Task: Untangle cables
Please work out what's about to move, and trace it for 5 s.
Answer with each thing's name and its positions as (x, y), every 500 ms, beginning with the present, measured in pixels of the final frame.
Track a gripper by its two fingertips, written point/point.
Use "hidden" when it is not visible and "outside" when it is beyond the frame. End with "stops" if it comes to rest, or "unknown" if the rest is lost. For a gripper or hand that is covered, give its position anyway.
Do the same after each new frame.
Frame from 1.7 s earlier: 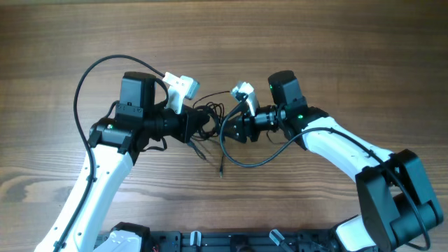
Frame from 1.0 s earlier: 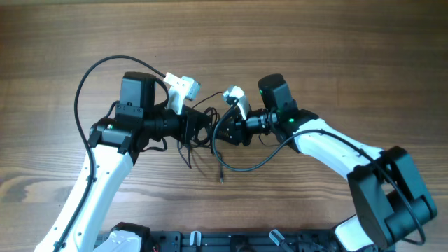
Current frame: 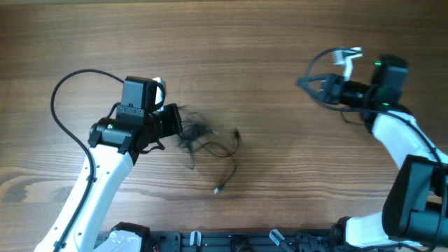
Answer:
tangled thin black cables: (204, 142) (199, 144) (194, 145) (210, 137) (220, 149) (222, 152) stops
thick black cable: (195, 133) (189, 134) (183, 134) (210, 124) (222, 139) (224, 143) stops
robot's left gripper: (176, 119)/(176, 119) (170, 117)/(170, 117) (171, 115)/(171, 115) (198, 103)/(198, 103) (193, 106)/(219, 114) (155, 117)/(185, 100) (153, 121)/(182, 102) (151, 123)/(180, 104) stops
robot's right gripper: (299, 81)/(299, 81) (304, 99)/(304, 99) (317, 100)/(317, 101) (280, 111)/(293, 112) (250, 115)/(269, 114) (217, 138)/(229, 133) (193, 139)/(204, 140) (205, 144)/(217, 142) (202, 148)/(214, 144) (205, 152)/(217, 148) (210, 155)/(219, 150)

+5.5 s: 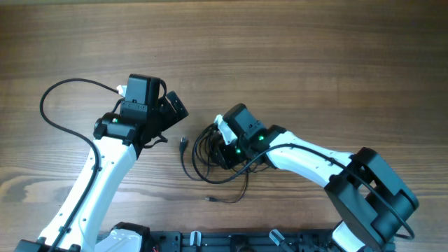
tangled thin black cables: (222, 152) (222, 152) (222, 152) (222, 152) (222, 152) (221, 150) (218, 140) (198, 133) (214, 128) (219, 124) (229, 124)
thick black cable: (224, 143) (224, 143) (224, 143) (224, 143) (224, 143) (223, 139) (221, 126) (186, 132) (193, 127) (204, 119) (214, 119)
robot's left gripper: (150, 125)/(179, 106) (150, 127)/(179, 108) (137, 129)/(165, 108) (137, 131)/(165, 109) (137, 133)/(165, 111) (154, 131)/(182, 115) (201, 136)/(207, 134) (154, 130)/(154, 130) (190, 95)/(190, 95) (197, 96)/(197, 96) (204, 103)/(204, 103)
robot's right gripper: (213, 160)/(220, 156) (198, 145)/(206, 143) (197, 148)/(204, 148) (195, 155)/(199, 156) (202, 149)/(203, 149) (203, 118)/(204, 118) (206, 102)/(206, 102) (330, 88)/(331, 89) (290, 95)/(312, 98) (232, 107)/(246, 102) (232, 101)/(242, 101)

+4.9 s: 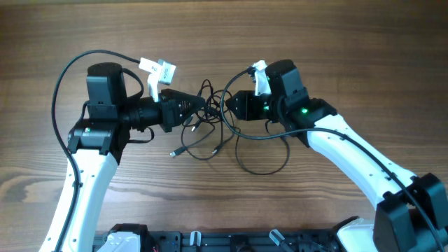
tangled thin black cables: (223, 126) (253, 115) (269, 110) (262, 113) (231, 115) (232, 119) (232, 117) (232, 111) (245, 112) (248, 110) (232, 122)
thick black cable: (206, 120) (249, 113) (272, 109) (265, 109) (230, 109) (231, 112) (231, 111) (231, 104) (245, 104) (250, 107) (234, 123)
robot's left gripper: (203, 101)/(203, 101) (183, 111)/(183, 111) (151, 108)/(162, 116) (167, 110)/(177, 111) (194, 105)/(215, 101) (205, 116)/(205, 116) (196, 110)/(219, 104) (190, 101)/(218, 87) (213, 91)/(244, 87) (221, 78)/(248, 85) (187, 87)/(201, 80)
robot's right gripper: (228, 103)/(240, 102) (305, 87)/(308, 90) (293, 82)/(306, 86) (263, 86)/(264, 86) (232, 88)/(232, 88) (229, 86)/(229, 86) (228, 80)/(228, 80) (223, 82)/(223, 82) (223, 83)/(223, 83) (226, 87)/(225, 87) (208, 94)/(208, 94)

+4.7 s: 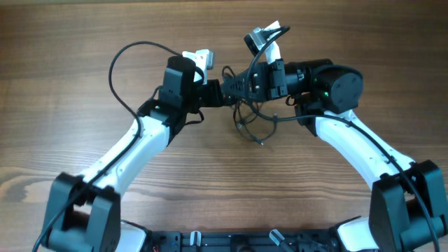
tangled thin black cables: (249, 109) (221, 132) (236, 115) (214, 107) (197, 102) (203, 110) (210, 114) (214, 115) (214, 114) (218, 113) (227, 121)
thick black cable: (252, 109) (223, 133) (234, 119) (219, 108) (221, 98) (281, 103) (311, 120) (311, 120) (311, 121) (311, 119) (311, 114)
robot's left gripper: (214, 84)/(242, 84) (148, 105)/(148, 105) (171, 99)/(187, 98) (208, 70)/(228, 80) (135, 78)/(135, 78) (71, 101)/(71, 101) (102, 110)/(116, 83) (146, 106)/(169, 83) (156, 109)/(178, 88) (197, 104)/(215, 98) (169, 112)/(169, 112)
robot's right gripper: (222, 91)/(222, 91) (216, 78)/(216, 78) (242, 64)/(242, 64) (227, 70)/(227, 70) (267, 72)/(267, 73) (392, 99)/(392, 99) (371, 82)/(390, 109) (243, 102)/(266, 106) (216, 124)/(216, 124) (217, 115)/(217, 115) (256, 117)/(256, 117)

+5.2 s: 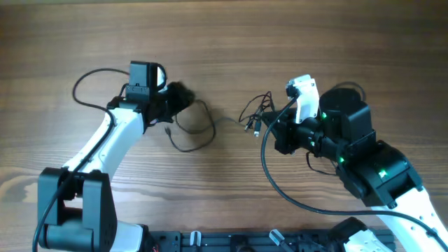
tangled thin black cables: (231, 124) (230, 124) (220, 129) (214, 132) (211, 133) (207, 134) (211, 137) (213, 139) (211, 139) (203, 126) (202, 120)
thick black cable: (311, 112) (309, 114) (305, 114) (303, 114) (306, 115) (311, 115) (318, 121) (325, 125) (329, 122) (329, 125) (328, 126)
robot's left gripper: (179, 105)/(191, 97) (232, 116)/(246, 103) (211, 130)/(228, 125) (210, 117)/(224, 116) (225, 134)/(226, 134) (163, 130)/(163, 130) (189, 90)/(191, 89) (156, 128)/(161, 125) (155, 128)/(161, 124) (163, 135)/(168, 132) (181, 141)/(181, 141)
robot's right gripper: (263, 116)/(264, 116) (249, 120)/(249, 120) (242, 112)/(243, 111) (237, 117)/(238, 117) (239, 112)/(239, 112) (328, 111)/(328, 111) (273, 122)/(301, 138) (234, 117)/(249, 120) (201, 138)/(215, 140) (201, 130)/(201, 130) (201, 102)/(201, 102)

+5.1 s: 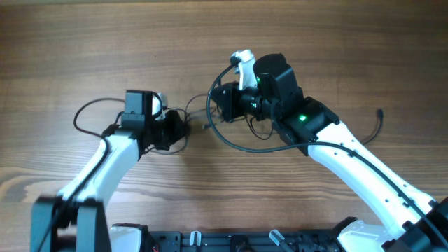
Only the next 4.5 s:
tangled thin black cables: (203, 119) (224, 98) (278, 133) (257, 143) (245, 149) (246, 149) (246, 150) (245, 151) (246, 152) (242, 149)
robot's left gripper: (189, 129)/(189, 129) (191, 139)/(192, 139) (147, 138)/(155, 128) (196, 119)/(203, 123) (202, 118)/(206, 123) (213, 118)/(217, 120) (219, 115)/(226, 120) (222, 120)/(225, 115) (227, 125)/(230, 121) (233, 115)/(233, 115)
robot's right gripper: (210, 93)/(210, 93) (232, 58)/(232, 58) (273, 70)/(273, 70) (214, 97)/(214, 96) (212, 103)/(212, 102) (211, 103)/(212, 103) (210, 106)/(210, 106) (206, 111)/(206, 111) (206, 111)/(206, 111) (204, 103)/(204, 102)

